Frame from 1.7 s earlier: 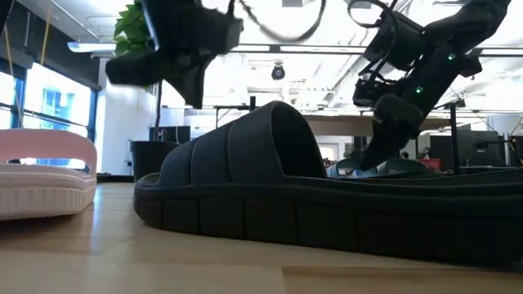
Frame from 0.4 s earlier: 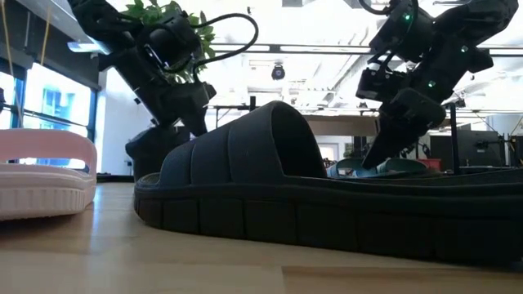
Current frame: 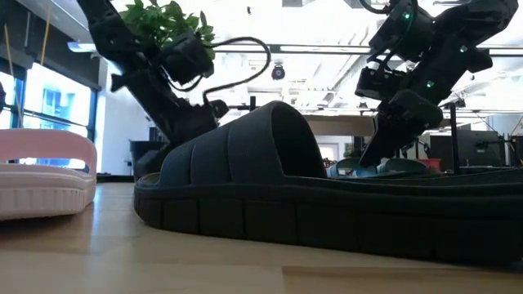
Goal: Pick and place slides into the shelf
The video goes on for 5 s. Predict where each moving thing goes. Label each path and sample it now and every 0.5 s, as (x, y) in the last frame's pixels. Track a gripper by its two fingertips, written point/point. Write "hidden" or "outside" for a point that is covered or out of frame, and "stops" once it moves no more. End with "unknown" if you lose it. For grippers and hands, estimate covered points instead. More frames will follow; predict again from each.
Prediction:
pink slide sandal: hidden hidden hidden hidden (203, 154) (188, 152) (165, 128) (150, 78) (153, 49) (154, 43) (173, 25)
robot's left gripper: (219, 160)/(204, 177) (224, 172)/(211, 187) (217, 174)/(216, 175) (203, 149)/(202, 150) (191, 135)/(190, 136) (152, 135)/(152, 136) (122, 104)/(121, 105) (75, 15)/(74, 16) outside outside outside
robot's right gripper: (361, 166)/(361, 166) (361, 166)/(361, 166) (361, 166)/(361, 166) (360, 165)/(360, 165) (360, 166)/(360, 166) (359, 165)/(359, 165) (353, 159)/(353, 159) (341, 121)/(341, 124) (338, 36)/(323, 54) (324, 66)/(316, 56) (305, 49)/(299, 37)

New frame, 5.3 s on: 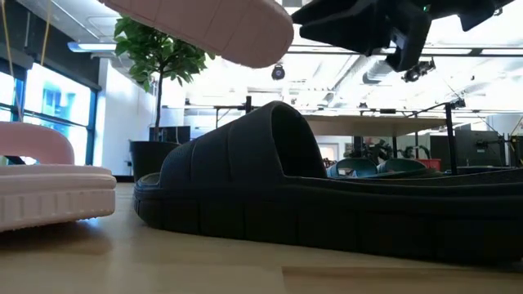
pink slide sandal: (185, 15) (191, 12) (195, 10) (205, 18) (246, 24) (289, 28) (317, 82) (351, 136) (357, 153) (343, 158) (335, 160)
robot's left gripper: outside outside outside outside outside outside outside outside (122, 5)/(107, 12) (142, 41)/(129, 50) (143, 40)/(129, 49)
robot's right gripper: (299, 33)/(291, 21) (289, 43)/(279, 25) (253, 49)/(250, 36) (264, 64)/(264, 60) (314, 62)/(314, 58) (354, 36)/(355, 32) (384, 111)/(384, 107) (426, 161)/(425, 158) (415, 170)/(416, 168) (376, 172)/(378, 170) (379, 172)/(381, 170)

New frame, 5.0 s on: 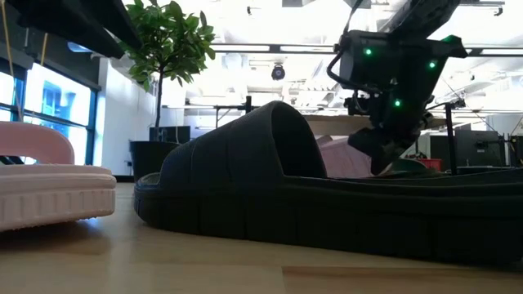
pink slide sandal: (335, 160) (328, 164) (321, 169) (317, 171) stops
robot's left gripper: (143, 40)/(129, 49) (144, 39)/(130, 48) (144, 39)/(130, 48) (143, 41)/(129, 50) (133, 73)/(119, 84) (136, 71)/(123, 82) stops
robot's right gripper: (379, 172)/(381, 170) (375, 173)/(377, 171) (359, 186)/(362, 178) (362, 191)/(355, 184) (349, 186)/(340, 178) (347, 184)/(343, 180) (336, 186)/(336, 186) (333, 184)/(333, 184) (354, 185)/(354, 185) (353, 184)/(353, 184) (342, 183)/(342, 183)

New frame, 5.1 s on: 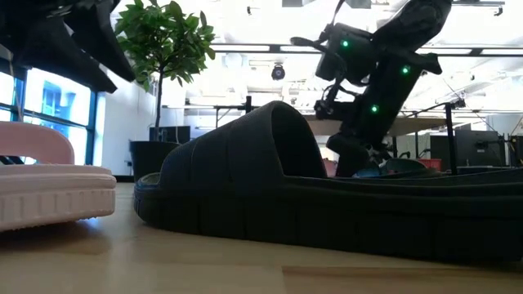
pink slide sandal: (43, 179) (43, 179) (43, 179) (43, 179) (29, 176) (22, 175) (27, 173) (39, 158) (74, 100) (143, 73) (163, 65)
robot's left gripper: (134, 72)/(120, 83) (91, 52)/(59, 50) (23, 40)/outside (6, 95)/outside (14, 138)/outside (27, 122)/(11, 131) (39, 142)/(28, 151) (52, 144)/(51, 145) (129, 83)/(129, 83) (193, 63)/(193, 63) (209, 56)/(209, 56)
robot's right gripper: (337, 183)/(339, 182) (333, 180)/(338, 173) (331, 165)/(334, 156) (326, 154)/(329, 144) (323, 151)/(326, 141) (320, 149)/(324, 139) (320, 149)/(323, 139) (316, 143)/(319, 133) (315, 64)/(318, 77) (346, 65)/(332, 63) (440, 161)/(418, 152)

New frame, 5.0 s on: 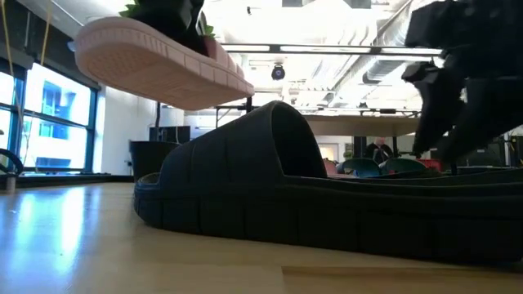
pink slide sandal: (163, 65) (166, 66) (169, 66) (171, 67) (172, 68) (174, 69) (176, 70) (177, 70) (178, 69) (206, 64) (238, 63)
black slide sandal: (327, 193) (327, 193) (327, 193) (327, 193) (311, 196) (264, 203) (251, 205) (245, 207) stops
black slide sandal: hidden hidden hidden (343, 177) (323, 174) (279, 170) (267, 169) (255, 170) stops
robot's left gripper: (209, 56)/(209, 56) (210, 59)/(210, 59) (217, 58)/(217, 58) (218, 60)/(218, 60) (217, 60)/(217, 61) (219, 64)/(219, 64) (220, 64)/(220, 64) (221, 64)/(221, 64) (222, 63)/(222, 63) (242, 50)/(242, 50) (269, 54)/(269, 54)
robot's right gripper: (440, 161)/(418, 152) (458, 172)/(425, 158) (440, 176)/(414, 159) (416, 160)/(416, 159) (389, 189)/(388, 189) (351, 215)/(351, 215) (345, 197)/(345, 197) (278, 180)/(278, 180) (256, 169)/(256, 169) (304, 99)/(304, 99) outside

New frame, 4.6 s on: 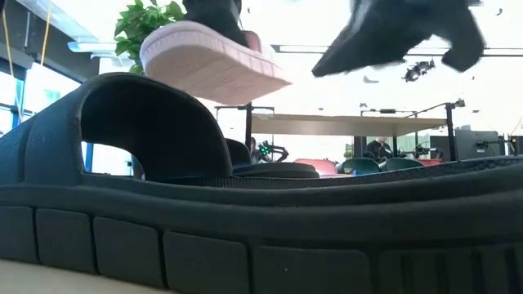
pink slide sandal: (212, 63) (244, 63) (272, 56) (278, 56) (280, 60) (289, 73) (304, 91) (319, 109) (312, 95) (331, 74) (348, 71)
robot's left gripper: (250, 53)/(250, 53) (273, 54)/(273, 54) (288, 53)/(288, 53) (296, 48)/(296, 48) (299, 45)/(299, 45) (300, 44)/(300, 44) (300, 42)/(301, 46) (280, 37)/(277, 43) (234, 56)/(228, 61) (228, 70)/(222, 78) (254, 31)/(249, 39)
robot's right gripper: (311, 74)/(311, 74) (278, 9)/(275, 4) (269, 19)/outside (258, 31)/(249, 8) (253, 57)/(245, 37) (253, 50)/(249, 40) (269, 62)/(267, 59) (282, 61)/(281, 58) (267, 2)/(266, 1) outside outside

